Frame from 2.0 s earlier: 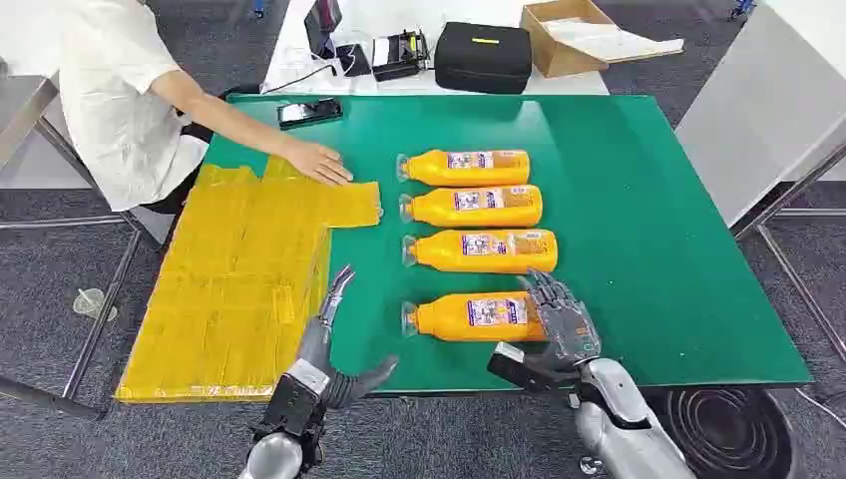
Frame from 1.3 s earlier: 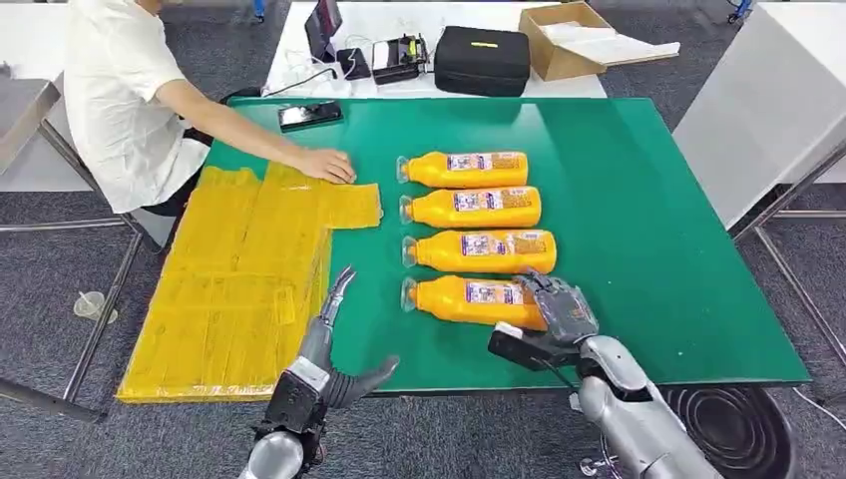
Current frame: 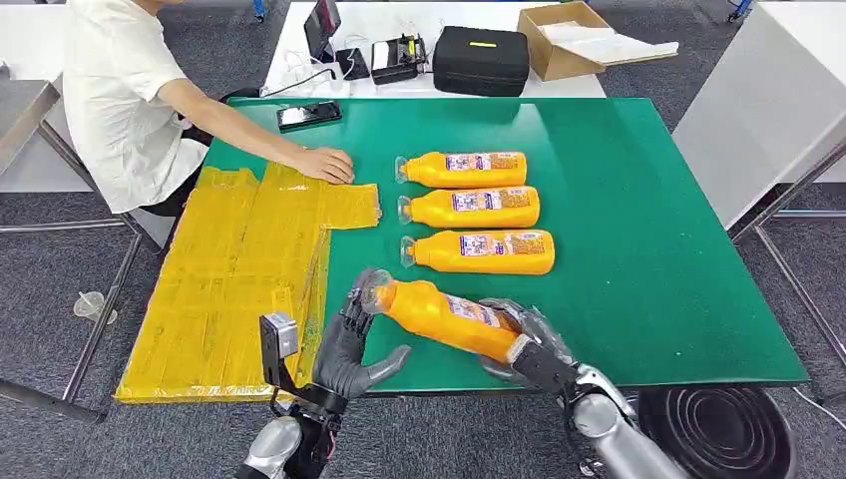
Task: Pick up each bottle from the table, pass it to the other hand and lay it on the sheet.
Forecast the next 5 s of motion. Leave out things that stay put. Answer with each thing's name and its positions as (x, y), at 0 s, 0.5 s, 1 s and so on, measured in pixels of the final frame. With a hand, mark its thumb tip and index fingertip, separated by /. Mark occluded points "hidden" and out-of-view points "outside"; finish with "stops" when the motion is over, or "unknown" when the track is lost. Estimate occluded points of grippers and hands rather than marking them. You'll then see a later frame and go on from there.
orange detergent bottle: (447, 319) (386, 295) (377, 300) (368, 305) (363, 306) (324, 290) (293, 300) (293, 301) (300, 297) (307, 294) (308, 294)
left robot hand: (407, 348)/(371, 278) (399, 328)/(366, 274) (392, 320)/(364, 267) (385, 311)/(363, 261) (390, 304)/(354, 260) (359, 303)/(315, 255) (334, 327)/(322, 264) (335, 333)/(334, 268) (340, 332)/(343, 272) (345, 331)/(352, 275) (363, 352)/(373, 282)
right robot hand: (481, 360)/(480, 302) (411, 347)/(423, 284) (400, 353)/(411, 290) (388, 359)/(399, 296) (392, 366)/(416, 286) (441, 346)/(484, 277) (468, 334)/(507, 272) (463, 335)/(503, 272) (452, 338)/(496, 273) (441, 341)/(489, 274) (452, 349)/(495, 281)
human hand: (346, 159)/(353, 176) (348, 159)/(356, 175) (348, 159)/(356, 175) (348, 159)/(356, 175) (348, 159)/(356, 175) (348, 159)/(356, 175) (348, 159)/(356, 175) (348, 159)/(356, 175) (348, 160)/(356, 175) (349, 160)/(357, 176) (366, 180)/(372, 198)

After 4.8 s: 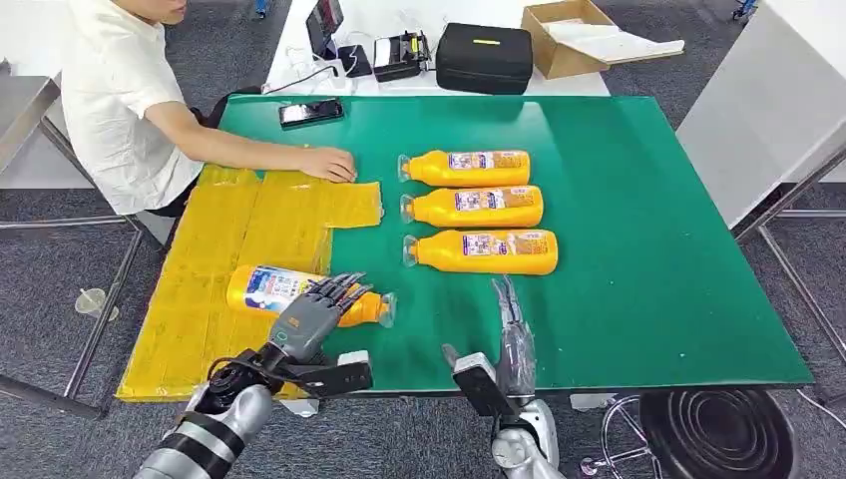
orange detergent bottle: (308, 294) (308, 294) (308, 294) (308, 294) (283, 264) (270, 179) (273, 160) stops
orange detergent bottle: (484, 251) (488, 254) (497, 271) (505, 296) (504, 296) (504, 292) (500, 282) (491, 277) (476, 277) (465, 276) (431, 282)
left robot hand: (354, 347)/(370, 284) (375, 360)/(377, 279) (394, 363)/(378, 270) (401, 355)/(371, 264) (398, 356)/(370, 266) (398, 355)/(369, 266) (399, 355)/(371, 266) (399, 348)/(364, 260) (380, 322)/(332, 250) (374, 313)/(321, 254) (414, 340)/(365, 277)
right robot hand: (447, 348)/(496, 281) (459, 350)/(494, 281) (486, 347)/(509, 276) (514, 338)/(537, 270) (516, 334)/(548, 263) (519, 324)/(551, 257) (523, 310)/(545, 259) (521, 309)/(532, 262) (502, 317)/(513, 265) (486, 322)/(499, 266) (453, 331)/(467, 273)
human hand: (348, 159)/(356, 175) (395, 212)/(396, 233) (430, 250)/(420, 283) (402, 265)/(381, 306) (319, 251)/(309, 278) (300, 168)/(288, 189) (339, 135)/(336, 151) (354, 133)/(352, 146) (362, 132)/(356, 145) (367, 128)/(360, 140) (370, 124)/(365, 138)

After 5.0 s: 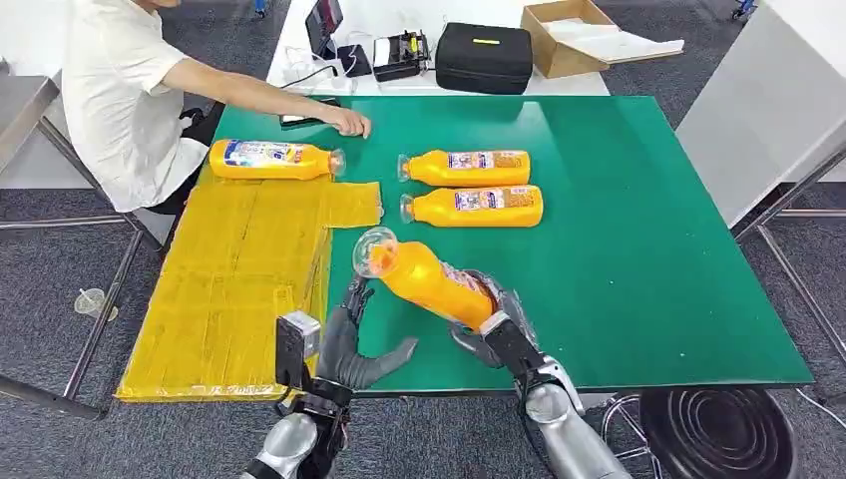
orange detergent bottle: (431, 282) (407, 283) (381, 278) (354, 274) (350, 267) (344, 259) (301, 272) (267, 282) (270, 282) stops
left robot hand: (414, 340)/(365, 277) (427, 337)/(370, 283) (410, 312)/(358, 255) (393, 287)/(346, 227) (390, 275)/(337, 228) (385, 270)/(321, 238) (341, 291)/(310, 247) (307, 306)/(302, 254) (307, 304)/(304, 252) (310, 307)/(311, 255) (315, 313)/(320, 262)
right robot hand: (453, 331)/(467, 273) (422, 324)/(430, 265) (400, 325)/(412, 264) (378, 325)/(394, 263) (369, 336)/(392, 261) (374, 341)/(404, 259) (427, 333)/(456, 265) (467, 325)/(496, 269) (457, 323)/(492, 265) (454, 326)/(488, 264) (456, 333)/(484, 266)
human hand: (370, 124)/(365, 138) (370, 123)/(368, 136) (371, 122)/(369, 135) (371, 122)/(370, 134) (371, 122)/(370, 134) (371, 122)/(370, 134) (371, 122)/(370, 134) (372, 122)/(370, 134) (372, 123)/(372, 136) (378, 122)/(379, 137) (388, 120)/(390, 137)

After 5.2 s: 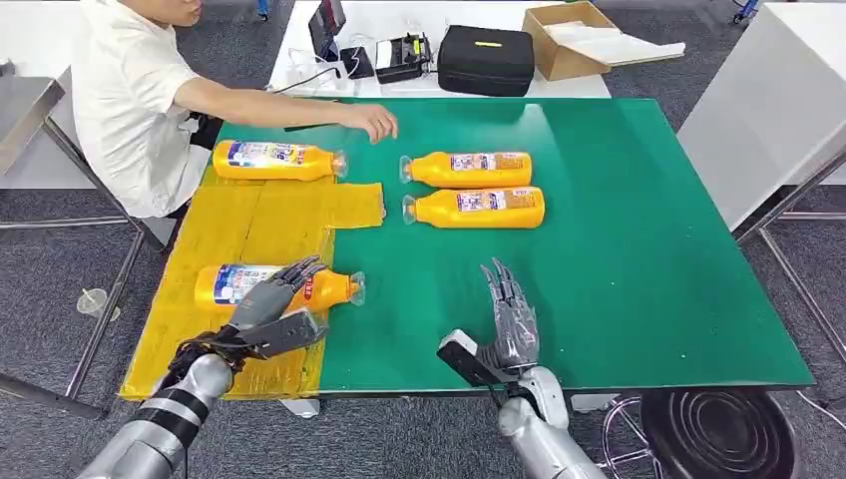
orange detergent bottle: (275, 287) (275, 287) (275, 287) (275, 287) (275, 287) (275, 287) (261, 257) (249, 214) (247, 205) stops
orange detergent bottle: (475, 206) (485, 211) (494, 233) (495, 252) (492, 262) (490, 272) (489, 272) (489, 271) (489, 268) (467, 270) (437, 281)
left robot hand: (317, 315)/(324, 265) (338, 327)/(331, 260) (366, 347)/(346, 261) (379, 355)/(354, 262) (379, 352)/(354, 260) (379, 349)/(354, 258) (383, 345)/(357, 256) (385, 345)/(362, 254) (387, 343)/(362, 253) (386, 352)/(358, 258) (388, 349)/(356, 257)
right robot hand: (456, 336)/(482, 267) (472, 330)/(502, 262) (494, 311)/(518, 251) (502, 293)/(516, 238) (499, 283)/(505, 226) (496, 273)/(493, 214) (504, 298)/(498, 235) (514, 309)/(507, 246) (513, 303)/(511, 247) (495, 313)/(495, 256) (467, 329)/(466, 269)
human hand: (391, 119)/(394, 138) (417, 184)/(419, 205) (430, 232)/(432, 253) (421, 240)/(421, 261) (401, 230)/(400, 251) (382, 220)/(380, 241) (319, 238)/(316, 263) (302, 176)/(298, 199) (353, 132)/(347, 152) (376, 128)/(369, 145) (381, 130)/(374, 146)

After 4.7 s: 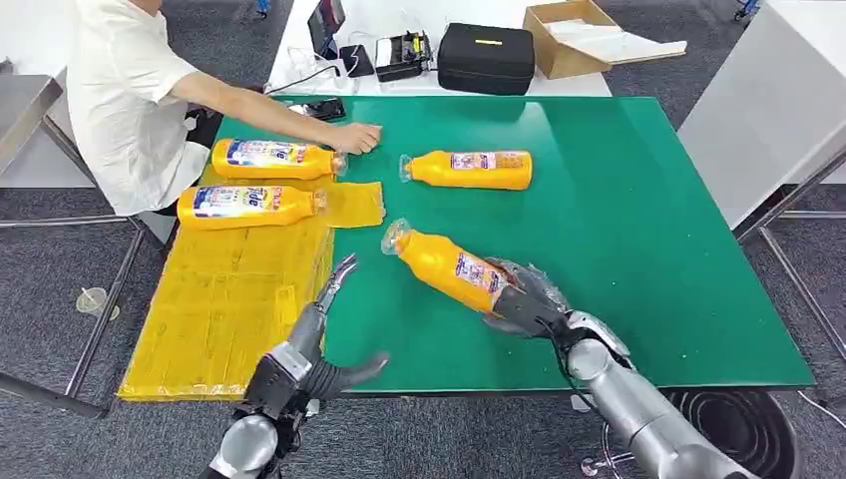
orange detergent bottle: (456, 271) (425, 288) (394, 304) (369, 318) (373, 318) (368, 319) (301, 307) (298, 311) (294, 315) stops
left robot hand: (386, 357)/(356, 261) (389, 343)/(357, 255) (392, 329)/(358, 248) (395, 317)/(363, 246) (398, 316)/(379, 258) (397, 318)/(371, 269) (325, 339)/(304, 266) (331, 336)/(319, 268) (337, 333)/(335, 270) (344, 331)/(350, 273) (357, 331)/(354, 263)
right robot hand: (486, 319)/(486, 261) (453, 336)/(453, 275) (420, 354)/(419, 290) (394, 368)/(393, 302) (395, 368)/(395, 302) (397, 371)/(393, 284) (513, 296)/(594, 239) (522, 292)/(595, 236) (531, 288)/(596, 232) (541, 283)/(598, 228) (516, 291)/(563, 228)

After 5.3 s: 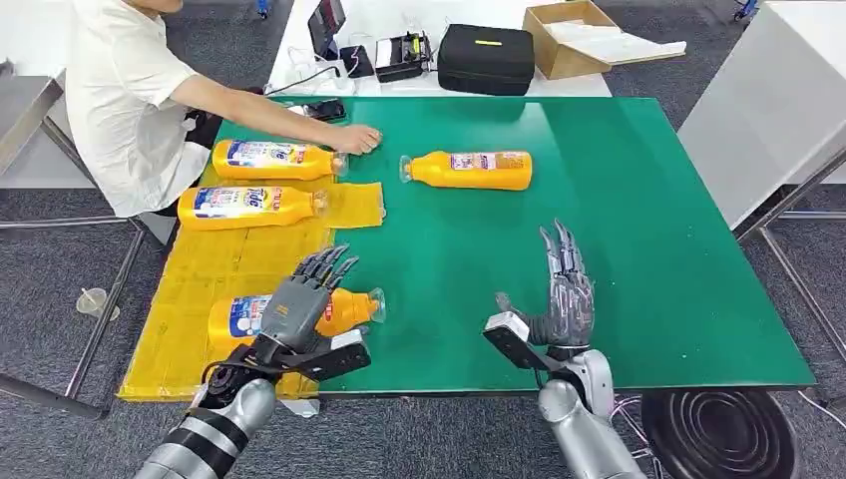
orange detergent bottle: (247, 205) (247, 205) (247, 205) (247, 205) (247, 205) (249, 199) (251, 188) stops
orange detergent bottle: (291, 319) (291, 319) (288, 314) (272, 288) (256, 263) (248, 235) (249, 224) stops
orange detergent bottle: (467, 168) (478, 202) (489, 232) (493, 245) (498, 259) (499, 264) (498, 257) (476, 263) (441, 278) (405, 293) (387, 296)
left robot hand: (365, 331)/(357, 258) (385, 346)/(380, 267) (402, 358)/(400, 273) (407, 355)/(407, 270) (413, 352)/(413, 266) (416, 349)/(411, 262) (414, 341)/(384, 251) (412, 333)/(372, 250) (410, 325)/(371, 256) (407, 318)/(369, 262) (403, 312)/(366, 265)
right robot hand: (501, 295)/(542, 229) (512, 300)/(548, 233) (520, 303)/(549, 236) (517, 296)/(530, 237) (514, 290)/(511, 238) (513, 286)/(508, 238) (506, 283)/(509, 236) (483, 294)/(489, 245) (449, 314)/(456, 261) (414, 335)/(423, 277) (397, 339)/(404, 279)
human hand: (381, 134)/(375, 147) (409, 181)/(407, 198) (422, 221)/(422, 242) (378, 229)/(369, 255) (335, 238)/(316, 268) (313, 216)/(293, 248) (310, 188)/(293, 222) (323, 167)/(309, 197) (345, 150)/(335, 172) (367, 133)/(361, 147) (375, 126)/(371, 138)

